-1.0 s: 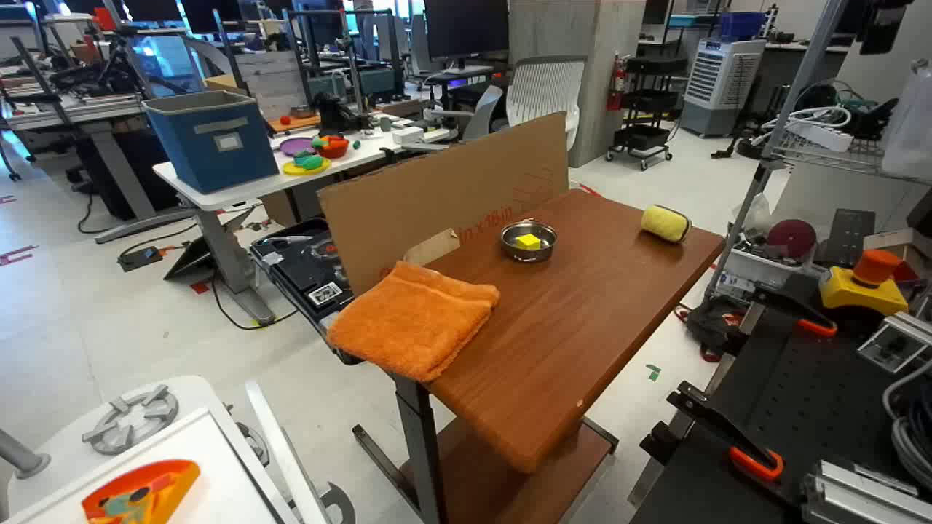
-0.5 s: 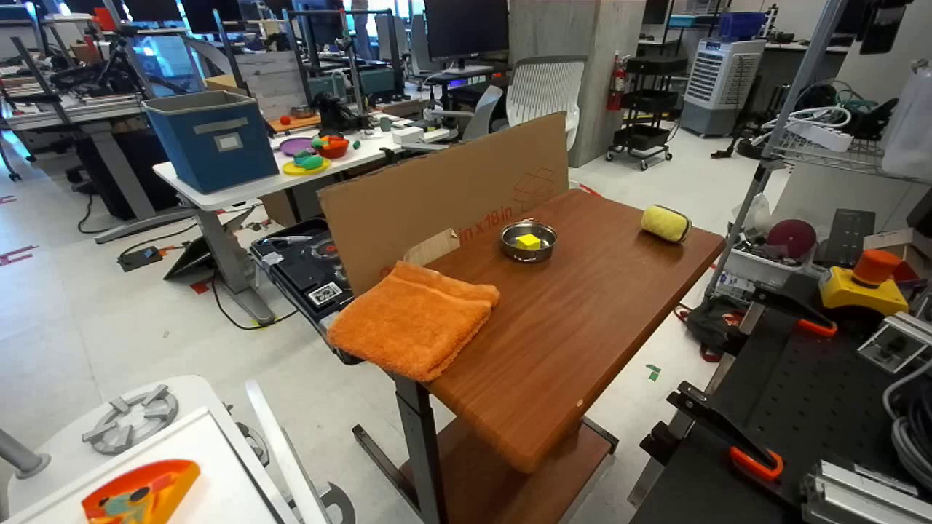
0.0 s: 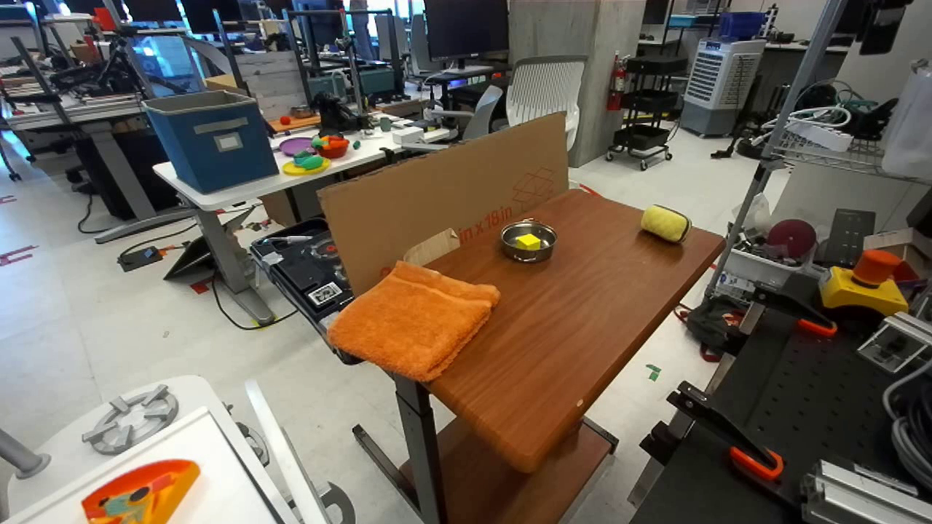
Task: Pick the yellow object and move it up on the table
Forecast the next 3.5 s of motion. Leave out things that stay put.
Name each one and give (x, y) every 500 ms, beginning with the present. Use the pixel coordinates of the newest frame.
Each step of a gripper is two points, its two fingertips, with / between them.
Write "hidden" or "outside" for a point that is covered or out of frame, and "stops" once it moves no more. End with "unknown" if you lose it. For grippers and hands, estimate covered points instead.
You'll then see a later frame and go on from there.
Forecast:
yellow sponge: (666, 223) (666, 223) (666, 223) (666, 223) (667, 224) (658, 217) (620, 184) (585, 200)
robot gripper: (864, 54)/(884, 51) (795, 96)/(819, 92) (719, 157)/(754, 156) (691, 186)/(721, 182) (662, 215)/(688, 209) (647, 221)/(664, 212) (610, 188)/(626, 178) (575, 203)/(591, 195)

